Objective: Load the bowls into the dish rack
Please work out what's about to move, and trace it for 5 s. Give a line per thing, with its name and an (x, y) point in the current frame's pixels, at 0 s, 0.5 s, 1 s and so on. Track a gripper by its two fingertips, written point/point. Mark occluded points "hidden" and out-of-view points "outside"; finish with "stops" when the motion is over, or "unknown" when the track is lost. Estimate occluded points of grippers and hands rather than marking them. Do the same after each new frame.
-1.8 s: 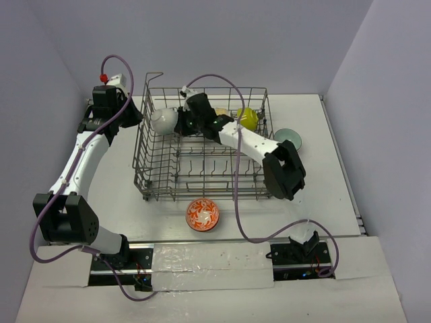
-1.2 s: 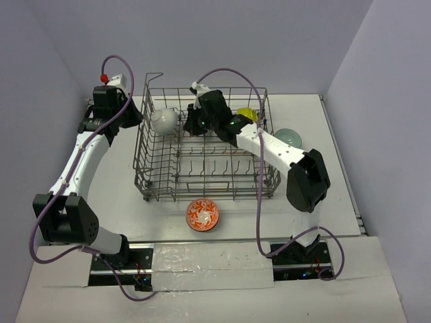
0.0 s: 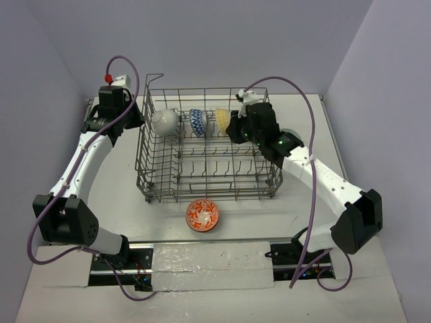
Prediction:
robot's left gripper: (143, 118)/(144, 117) (138, 119)/(148, 117) (127, 118)/(142, 113) (119, 116)/(138, 107) (121, 115)/(140, 107) stops
robot's right gripper: (226, 130)/(230, 129) (246, 135)/(251, 134) (258, 134)/(267, 133) (270, 135)/(278, 136) (278, 129)/(285, 132) (279, 128)/(285, 131) (276, 129)/(282, 131) (276, 129)/(281, 132) (273, 133)/(278, 135) stops

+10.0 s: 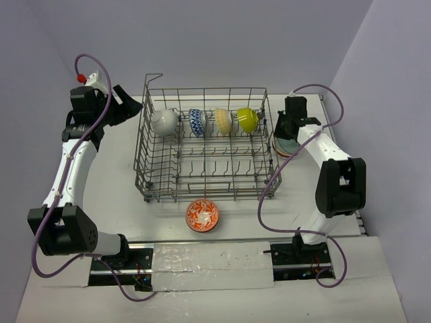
pale green bowl: (288, 142) (288, 143) (288, 141) (291, 139) (294, 131) (287, 127) (263, 124) (229, 133) (207, 139) (194, 142) (184, 144)
robot's right gripper: (277, 135)/(277, 135) (277, 136)/(277, 136) (278, 133)/(278, 133) (281, 131)/(281, 131) (284, 122)/(284, 122) (275, 118)/(275, 118) (253, 116)/(253, 116) (220, 124)/(220, 124) (194, 142)/(194, 142) (181, 139)/(182, 139) (172, 142)/(172, 142)

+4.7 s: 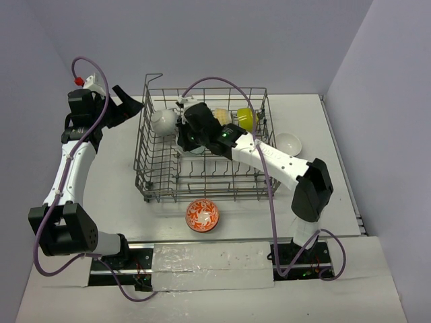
pale green bowl: (191, 143) (181, 145) (171, 148) (162, 151) (160, 153) (158, 152) (158, 151) (158, 150) (158, 149) (158, 152) (158, 154)
robot's right gripper: (179, 142)/(179, 142) (168, 142)/(168, 142) (157, 141)/(157, 141) (152, 147)/(152, 147) (151, 149)/(151, 149) (149, 148)/(149, 148) (150, 145)/(150, 145) (150, 144)/(150, 144) (150, 145)/(150, 145) (153, 146)/(153, 146) (155, 149)/(155, 149)

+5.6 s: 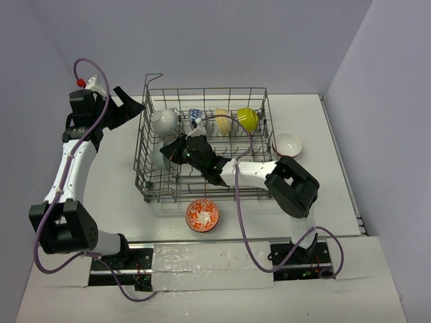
robot's left gripper: (127, 116)/(143, 106) (128, 116)/(144, 106) (128, 116)/(144, 106) (128, 116)/(144, 106) (128, 116)/(144, 106) (128, 116)/(144, 106) (131, 119)/(146, 109) (135, 118)/(146, 111) (138, 118)/(145, 113) stops
robot's right gripper: (162, 148)/(163, 148) (168, 148)/(168, 148) (173, 147)/(174, 147) (182, 148)/(184, 149) (184, 149)/(187, 150) (179, 129)/(183, 129) (172, 147)/(176, 146) (162, 154)/(166, 153) (161, 158)/(164, 157) (159, 156)/(162, 155) (159, 153)/(162, 152)

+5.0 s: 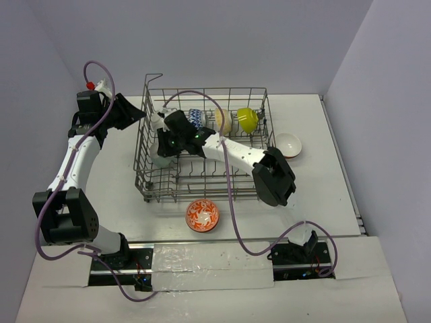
orange bowl with plain white inside: (287, 146) (287, 146) (287, 146) (287, 146) (287, 146) (287, 146) (287, 146) (287, 146) (288, 148) (290, 150) (292, 153)
robot's left gripper: (139, 118)/(145, 113) (139, 117)/(145, 113) (134, 120)/(149, 111) (134, 120)/(149, 110) (134, 120)/(149, 110) (135, 120)/(150, 110) (136, 121)/(151, 111) (136, 121)/(152, 111) stops
robot's right gripper: (159, 153)/(162, 152) (161, 155)/(165, 154) (162, 162)/(165, 161) (167, 141)/(171, 140) (257, 116)/(265, 117) (284, 131)/(292, 134) (280, 141)/(287, 144) (277, 147)/(283, 149) (274, 147)/(281, 150) (274, 148)/(279, 150) (280, 148)/(282, 149)

